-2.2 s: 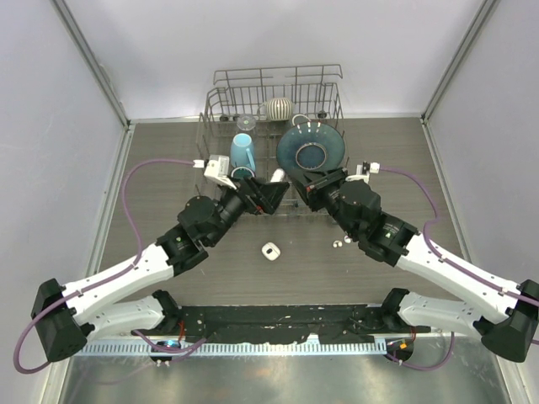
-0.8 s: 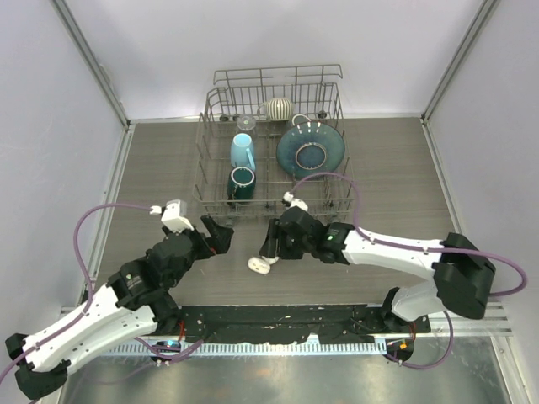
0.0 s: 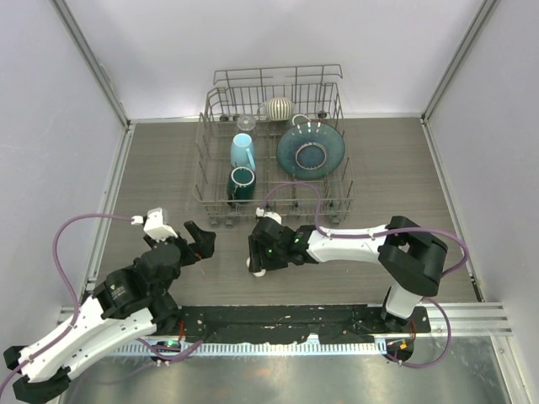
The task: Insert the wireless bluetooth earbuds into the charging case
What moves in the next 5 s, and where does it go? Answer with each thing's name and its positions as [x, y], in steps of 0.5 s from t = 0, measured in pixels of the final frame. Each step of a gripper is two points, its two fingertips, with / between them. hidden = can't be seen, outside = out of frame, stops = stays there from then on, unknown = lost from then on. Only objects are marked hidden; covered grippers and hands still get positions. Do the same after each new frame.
white oval charging case: [256, 267] [251, 266] hidden hidden hidden hidden hidden [248, 268] [244, 273] stops
robot's left gripper: [186, 239]/[213, 233] [182, 242]/[209, 234] [177, 243]/[203, 235] [169, 244]/[195, 234] [166, 246]/[192, 235] stops
robot's right gripper: [251, 270]/[266, 267] [249, 271]/[260, 269] [243, 270]/[253, 265] [258, 274]/[265, 270] [254, 276]/[261, 271] [255, 277]/[262, 271] [246, 282]/[257, 273] [244, 260]/[256, 254] [252, 269]/[262, 265] [240, 276]/[258, 269] [232, 277]/[250, 268]

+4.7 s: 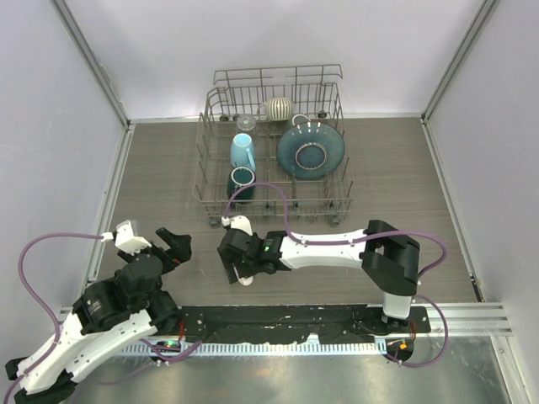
white oval charging case: [243, 275] [246, 273] [250, 254] [259, 218] [267, 199] [264, 194] [262, 192] [262, 191] [262, 184] [266, 184] [272, 195]
robot's left gripper: [162, 247]/[188, 235] [162, 247]/[188, 235] [164, 246]/[190, 235] [206, 212]/[232, 215] [239, 192]/[264, 201] [250, 190]/[272, 197] [258, 191]/[273, 195] [262, 189]/[270, 191] [265, 190]/[270, 192] [262, 177]/[267, 182] [276, 195]/[279, 201]
robot's right gripper: [231, 276]/[251, 267] [239, 273]/[251, 268] [244, 261]/[256, 262] [259, 193]/[267, 202] [268, 189]/[273, 200] [265, 185]/[268, 196] [263, 182]/[266, 194] [263, 184]/[266, 195] [266, 181]/[274, 200] [269, 173]/[280, 190] [262, 187]/[269, 204]

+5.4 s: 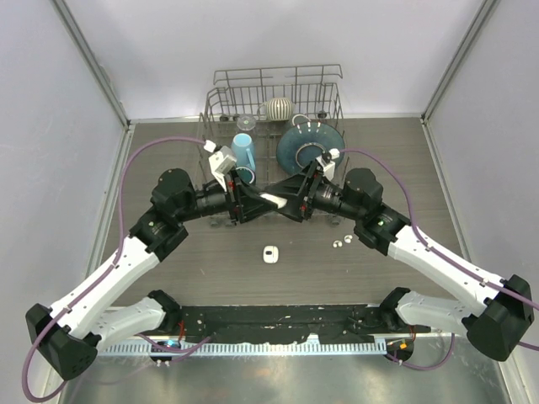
robot's left gripper: [274, 199]/[276, 204] [272, 198]/[275, 203] [271, 196]/[274, 201] [269, 192]/[275, 203] [263, 196]/[268, 205] [266, 191]/[269, 198] [270, 190]/[272, 196] [270, 188]/[274, 195] [273, 189]/[276, 195] [278, 188]/[280, 196] [276, 194]/[278, 201]
robot's right gripper: [266, 190]/[268, 203] [268, 188]/[269, 203] [269, 191]/[270, 202] [271, 192]/[270, 203] [276, 187]/[273, 198] [277, 186]/[274, 197] [278, 184]/[274, 195] [277, 184]/[274, 195] [276, 185]/[272, 196] [276, 185]/[272, 196] [273, 189]/[270, 200]

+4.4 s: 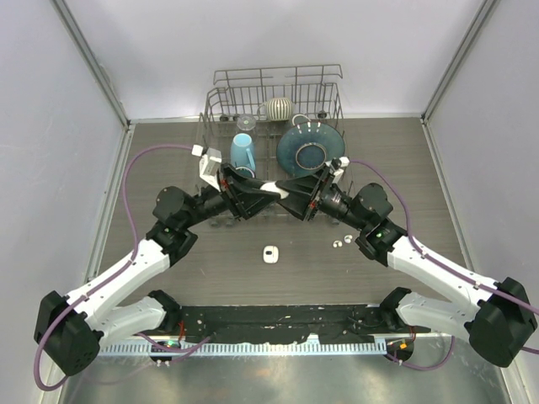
robot's left gripper: [277, 187]/[280, 195] [277, 194]/[279, 200] [265, 203]/[270, 217] [269, 201]/[273, 215] [270, 197]/[275, 212] [272, 193]/[277, 207] [274, 192]/[278, 204] stops

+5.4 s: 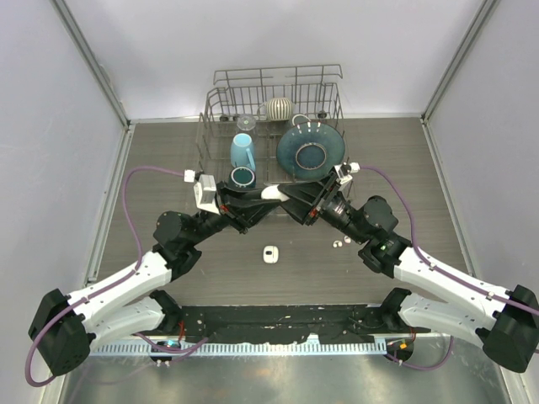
white oval charging case: [275, 194] [274, 196] [273, 198] [274, 201] [274, 203] [273, 208] [272, 209] [270, 205] stops
robot's left gripper: [276, 193]/[278, 197] [277, 192]/[279, 199] [272, 197]/[274, 204] [275, 200]/[277, 208] [275, 203]/[276, 211] [275, 211]/[276, 219] [271, 210]/[273, 218] [270, 207]/[272, 215] [271, 207]/[273, 215] [270, 205]/[272, 213] [270, 203]/[272, 210]
robot's right gripper: [278, 188]/[274, 196] [279, 189]/[275, 202] [281, 195]/[287, 199] [277, 207]/[285, 208] [276, 207]/[285, 209] [274, 201]/[282, 205] [275, 197]/[282, 202] [277, 206]/[283, 212] [272, 205]/[274, 209] [272, 204]/[274, 207] [273, 205]/[279, 211]

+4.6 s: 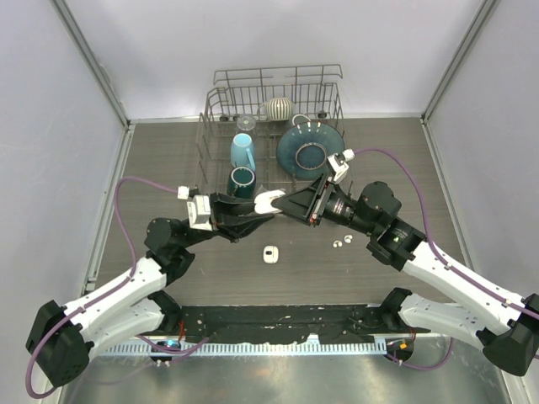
white oval charging case: [269, 202] [267, 202] [256, 205] stops
white earbud: [348, 239] [348, 239] [348, 239] [348, 239] hidden hidden [348, 240] [348, 241] [350, 243] [352, 244] [356, 248]
robot's left gripper: [271, 205]/[273, 213] [269, 203]/[271, 211] [256, 206]/[259, 214] [255, 208]/[258, 216] stops
robot's right gripper: [272, 204]/[274, 207] [277, 206]/[284, 212] [334, 213]/[348, 222] [345, 244]/[354, 250] [345, 242]/[349, 244] [342, 236]/[347, 238] [343, 234]/[348, 236] [343, 234]/[348, 236] [347, 236]/[352, 238] [352, 239]/[352, 239] [356, 245]/[356, 245]

